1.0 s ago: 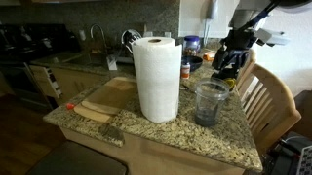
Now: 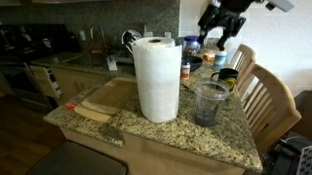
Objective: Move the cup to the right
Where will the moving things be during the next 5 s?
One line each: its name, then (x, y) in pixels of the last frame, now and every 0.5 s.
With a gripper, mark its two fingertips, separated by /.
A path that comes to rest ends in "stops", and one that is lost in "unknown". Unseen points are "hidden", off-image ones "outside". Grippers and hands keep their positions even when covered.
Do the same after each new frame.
clear plastic cup with dark base: (210, 102) (210, 102) (210, 102) (210, 102) (210, 102) (210, 102) (210, 102) (210, 101) (208, 94) (207, 75) (211, 39)
gripper: (217, 45)/(200, 42) (214, 23)/(193, 16) (228, 47)/(209, 45) (232, 54)/(212, 54) (233, 75)/(212, 79) (233, 85)/(212, 91) (232, 91)/(212, 98) (227, 94)/(216, 97) (223, 90)/(219, 91) (219, 72)/(216, 72) (226, 37)/(223, 36)

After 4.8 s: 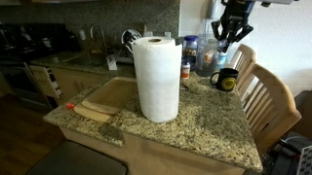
clear plastic cup with dark base: (208, 54) (215, 15) (228, 7) (232, 34) (232, 36) (230, 37) (214, 53) (217, 54) (215, 52) (213, 54) (212, 58)
pump bottle with blue label: (220, 57) (220, 57) (220, 57) (214, 56) (210, 58) (207, 60) stops
gripper: (223, 52)/(219, 51) (232, 11)/(229, 10) (244, 2)/(241, 1) (242, 32)/(240, 32) (242, 31)/(239, 31) (239, 34)/(237, 34) (224, 51)/(221, 51) (228, 52)/(225, 53) (223, 49)/(220, 48) (223, 48)/(218, 48) (224, 45)/(211, 43)

